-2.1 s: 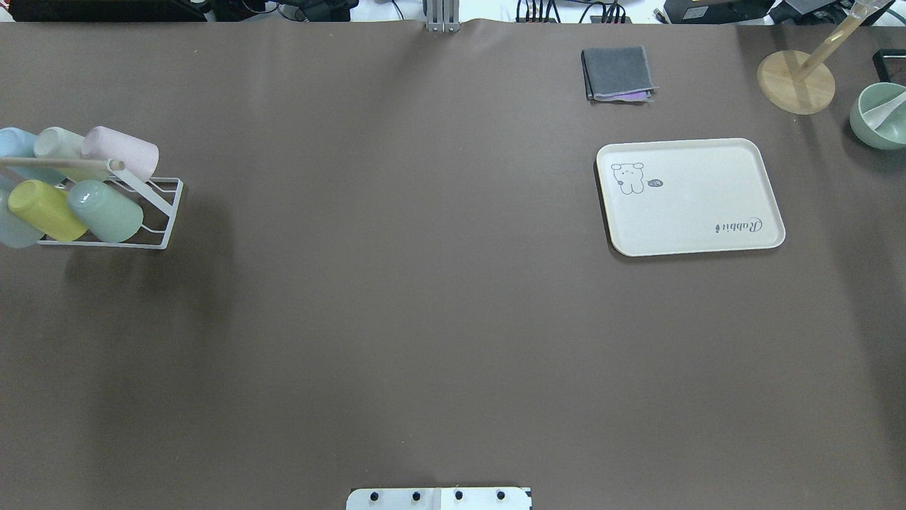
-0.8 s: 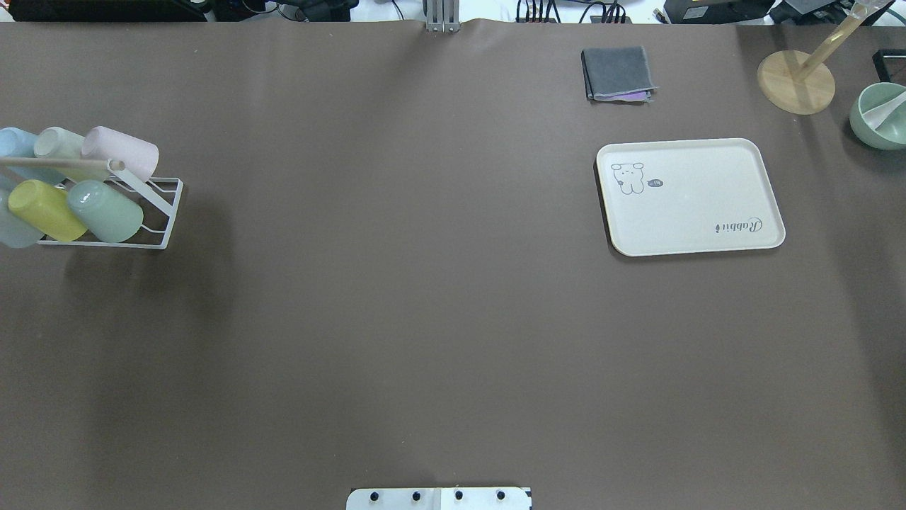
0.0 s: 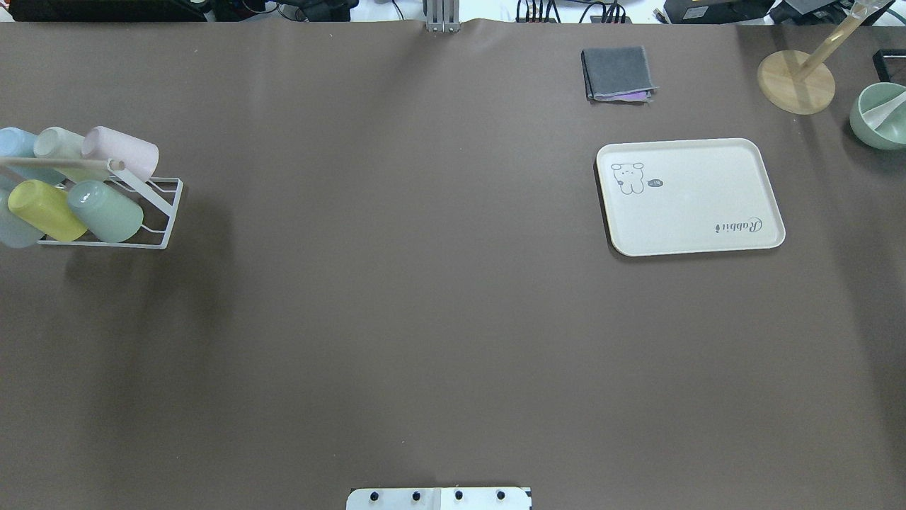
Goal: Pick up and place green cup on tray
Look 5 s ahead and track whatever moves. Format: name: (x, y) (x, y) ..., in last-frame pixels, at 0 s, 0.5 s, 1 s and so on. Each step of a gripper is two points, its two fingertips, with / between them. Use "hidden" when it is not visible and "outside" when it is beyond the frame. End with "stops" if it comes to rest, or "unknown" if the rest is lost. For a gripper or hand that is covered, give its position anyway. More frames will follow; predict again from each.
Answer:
robot's left gripper: outside outside outside outside outside outside outside outside (25, 248)/outside (36, 268)/outside (49, 287)/(1, 315)
robot's right gripper: outside outside (879, 177)/outside (772, 163)/(816, 166) (768, 178)/(808, 180) (767, 182)/(798, 183) (755, 187)/(785, 188) (752, 191)/(780, 191) (753, 192)/(779, 193) (755, 193)/(776, 193) (762, 192)/(764, 192)

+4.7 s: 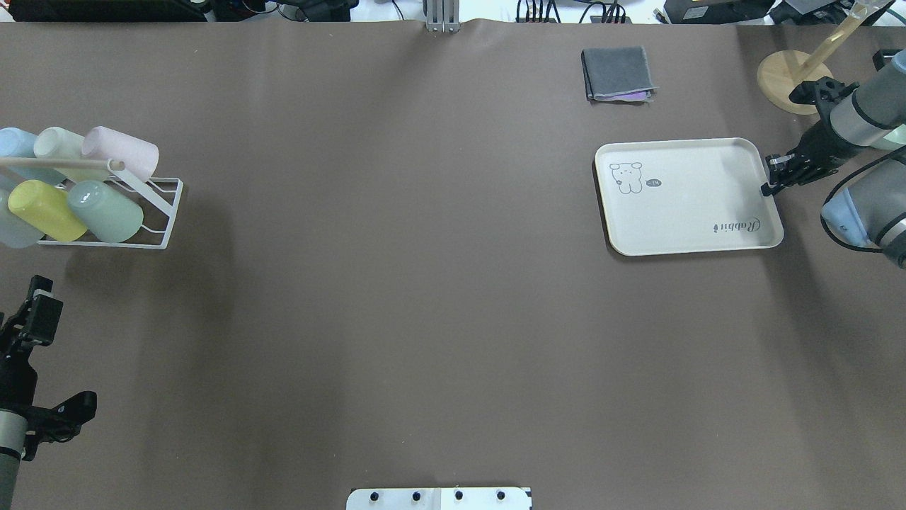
white rabbit tray: (688, 197) (685, 196) (658, 187) (564, 182) (492, 198) (422, 215) (424, 230) (432, 235) stops
robot's left gripper: (41, 277)/outside (55, 291)/(7, 317) (82, 291)/(32, 314) (95, 273)/(44, 295) (102, 254)/(54, 278) (112, 247)/(62, 268) (112, 233)/(56, 250) (125, 224)/(69, 241) (127, 221)/(71, 239) (120, 215)/(63, 233) (118, 214)/(62, 232)
robot's right gripper: (760, 193)/(768, 193) (761, 191)/(763, 191) (738, 179)/(740, 179) (645, 175)/(647, 175) (545, 189)/(547, 189) (509, 210)/(510, 210) (509, 223)/(511, 223) (515, 228)/(517, 228) (521, 231)/(526, 232) (539, 204)/(579, 208) (656, 153)/(700, 157)

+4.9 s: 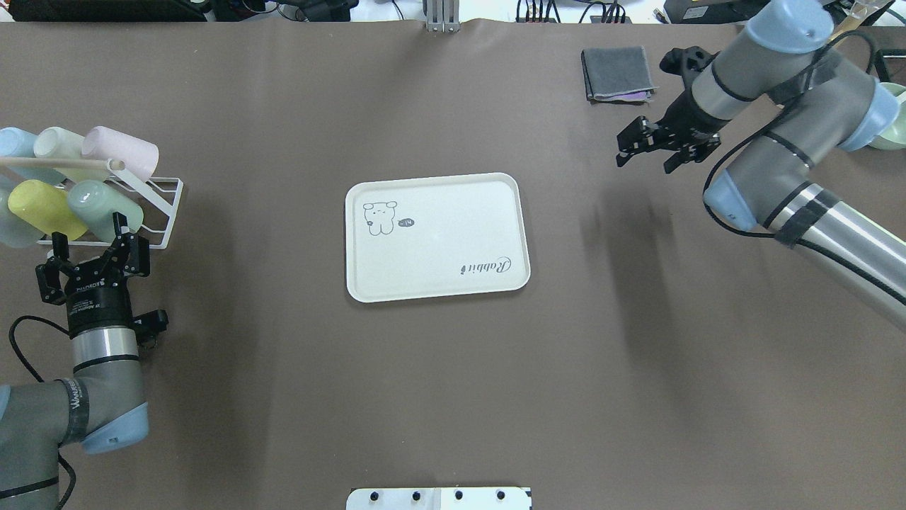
green cup: (105, 211) (104, 211) (102, 210) (102, 210) (102, 210) (101, 209) (102, 207) (105, 205) (106, 203) (102, 198) (98, 194)
robot's left gripper: (118, 214)/(61, 232) (121, 213)/(65, 231) (114, 207)/(57, 226) (117, 205)/(61, 224) (120, 204)/(65, 223) (118, 202)/(73, 218) (119, 203)/(81, 216) (125, 201)/(86, 214) (126, 199)/(87, 212) (120, 193)/(82, 207) (119, 189)/(82, 204)
robot's right gripper: (618, 165)/(661, 171) (762, 137)/(807, 135) outside outside outside outside outside outside outside stops

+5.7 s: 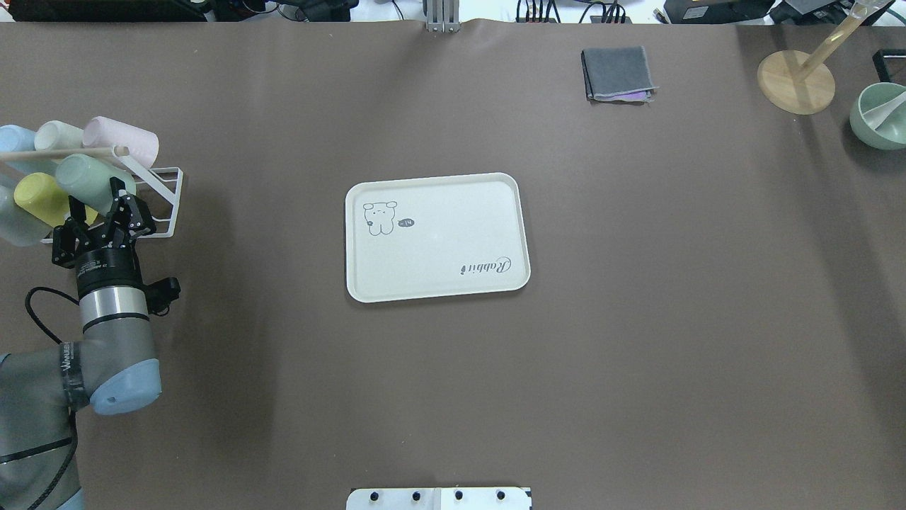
green cup: (95, 184) (93, 173) (86, 162) (73, 151) (64, 138) (89, 138) (172, 177) (241, 202) (301, 221) (365, 233) (432, 211)
robot's left gripper: (115, 180)/(78, 196) (113, 168)/(75, 183) (111, 159)/(70, 173) (93, 150)/(50, 165) (82, 135)/(44, 153) (94, 124)/(66, 146) (181, 156)/(162, 179) (233, 204)/(239, 234) (269, 233)/(293, 265) (346, 225)/(372, 254) (419, 203)/(445, 233)

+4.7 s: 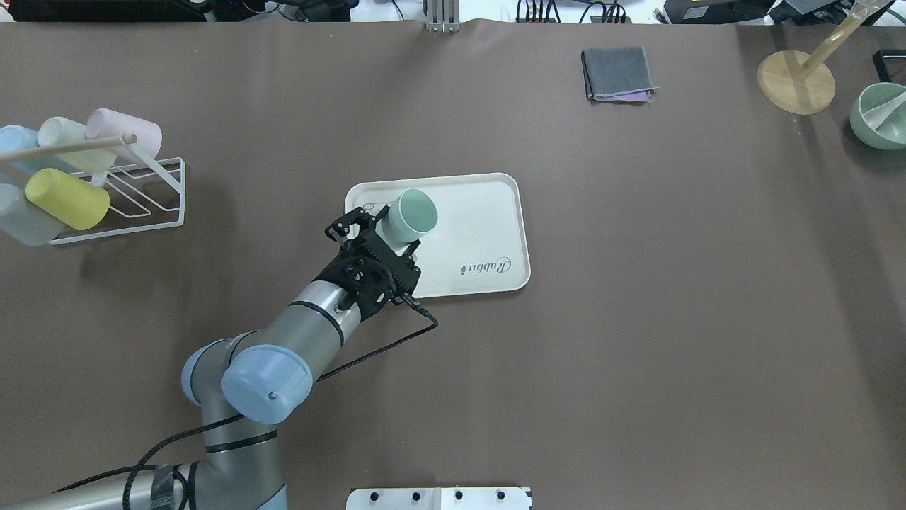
green cup: (406, 218) (444, 206) (442, 196) (440, 202) (441, 207) (436, 207) (429, 199) (428, 197) (430, 201) (428, 213) (424, 221)
robot's left gripper: (384, 212)/(411, 242) (424, 200)/(450, 228) (423, 190)/(451, 216) (421, 200)/(449, 221) (423, 205)/(451, 225) (417, 205)/(445, 225) (410, 196)/(438, 216) (410, 194)/(438, 214) (412, 201)/(439, 220) (412, 201)/(441, 222) (406, 197)/(447, 226)

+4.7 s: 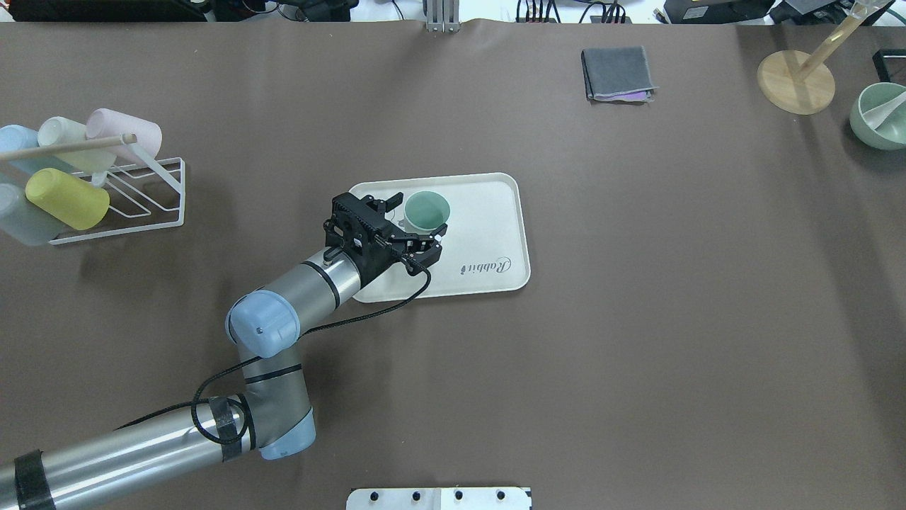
robot's left gripper: (406, 198)/(444, 226) (408, 196)/(448, 226) (421, 179)/(464, 210) (450, 145)/(497, 177) (451, 123)/(503, 158) (360, 123)/(409, 157) (244, 122)/(293, 149) (72, 63)/(127, 97) outside outside outside

